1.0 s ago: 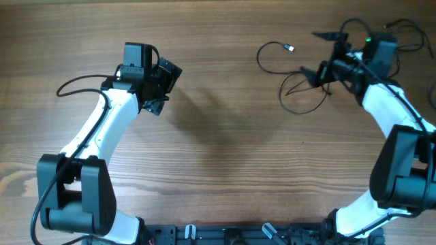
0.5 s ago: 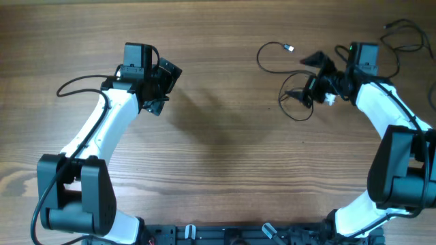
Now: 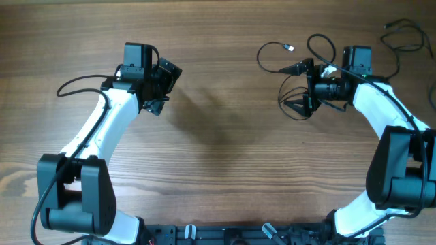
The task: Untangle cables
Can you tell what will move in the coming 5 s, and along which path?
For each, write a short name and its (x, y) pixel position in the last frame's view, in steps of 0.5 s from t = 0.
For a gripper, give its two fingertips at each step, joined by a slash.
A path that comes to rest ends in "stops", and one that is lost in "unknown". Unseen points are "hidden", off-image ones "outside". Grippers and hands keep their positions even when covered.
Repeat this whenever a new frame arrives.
thin black USB cable: (289, 83) (289, 84) (294, 89) (300, 94) (300, 94) (293, 71) (288, 51) (325, 64) (319, 60) (314, 63) (313, 65)
robot's right gripper: (279, 73)/(285, 102) (278, 62)/(276, 95) outside/(316, 20) (316, 58)/(335, 82) (296, 111)/(323, 107) (286, 108)/(287, 108) (305, 46)/(305, 46) outside (331, 1)/(331, 1) (321, 13)/(355, 23) (340, 93)/(380, 96)

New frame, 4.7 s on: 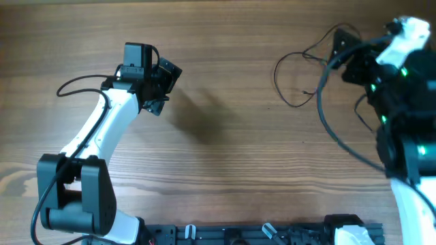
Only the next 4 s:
robot's left gripper: (163, 100)/(178, 73) (163, 100)/(178, 73) (163, 100)/(178, 73) (163, 100)/(178, 73) (163, 100)/(178, 73) (163, 100)/(178, 73) (142, 98)/(167, 76) (127, 138)/(157, 131) (129, 129)/(162, 131)
robot's right gripper: (339, 33)/(378, 44) (326, 121)/(363, 121) (331, 120)/(367, 124) (320, 121)/(355, 118) (310, 126)/(345, 124) stops

